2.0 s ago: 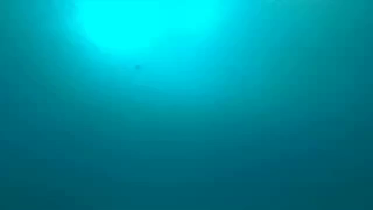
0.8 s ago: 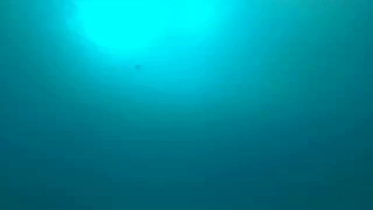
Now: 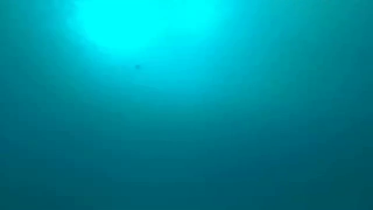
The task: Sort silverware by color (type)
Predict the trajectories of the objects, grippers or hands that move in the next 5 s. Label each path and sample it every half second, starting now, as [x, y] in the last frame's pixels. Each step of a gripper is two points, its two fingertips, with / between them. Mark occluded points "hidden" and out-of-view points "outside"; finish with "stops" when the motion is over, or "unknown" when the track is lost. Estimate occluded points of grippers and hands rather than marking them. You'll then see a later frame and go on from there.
robot's right gripper: [286, 63]/[284, 70] [286, 63]/[284, 70] [286, 63]/[284, 70] [286, 63]/[284, 70] [286, 63]/[284, 69] [281, 79]/[282, 84] [280, 90]/[283, 94] [276, 69]/[278, 74] [271, 67]/[276, 69] [279, 83]/[284, 84] [278, 105]/[284, 106]

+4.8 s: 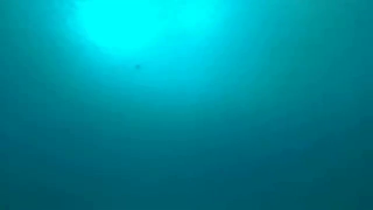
robot's right gripper: [279, 96]/[284, 96] [281, 117]/[287, 117] [283, 126]/[289, 125] [281, 134]/[290, 132] [275, 131]/[283, 130] [280, 146]/[288, 144] [273, 140]/[275, 139] [274, 140]/[278, 138] [280, 143]/[284, 142] [279, 141]/[280, 141] [233, 101]/[234, 102]

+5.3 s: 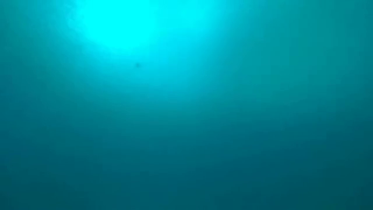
robot's right gripper: [207, 85]/[207, 85] [189, 100]/[191, 100] [217, 97]/[220, 97] [269, 113]/[273, 114] [287, 134]/[293, 133] [294, 151]/[298, 149] [298, 160]/[298, 160] [279, 133]/[279, 133] [242, 96]/[242, 96] [213, 80]/[213, 80] [209, 107]/[208, 107]

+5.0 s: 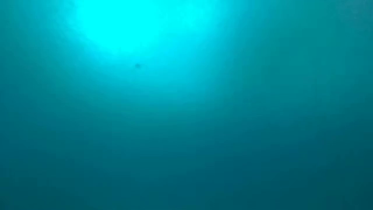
robot's right gripper: [209, 107]/[208, 107] [255, 101]/[255, 105] [333, 128]/[332, 129] outside/[372, 155] [369, 159]/[367, 157] [363, 153]/[362, 153] [296, 105]/[296, 105] [258, 63]/[258, 63] [235, 61]/[235, 60] [204, 74]/[205, 74] [196, 99]/[196, 99]

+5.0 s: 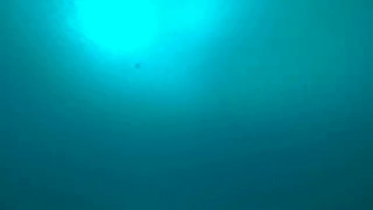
robot's right gripper: [196, 99]/[196, 99] [200, 111]/[201, 111] [234, 90]/[235, 91] [280, 96]/[280, 98] [319, 129]/[321, 129] [339, 144]/[341, 143] [353, 152]/[355, 151] [352, 153]/[354, 152] [341, 156]/[343, 156] [340, 157]/[341, 156] [280, 115]/[281, 115]

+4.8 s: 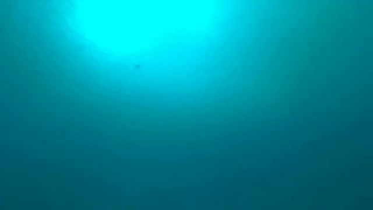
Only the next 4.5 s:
robot's right gripper: [303, 134]/[304, 134] [253, 73]/[254, 75] [251, 6]/[249, 11] [234, 21]/[230, 27] [279, 32]/[262, 52] [344, 118]/[332, 119] [343, 138]/[338, 137] [362, 159]/[360, 158] [356, 154]/[355, 153] [360, 155]/[359, 154]

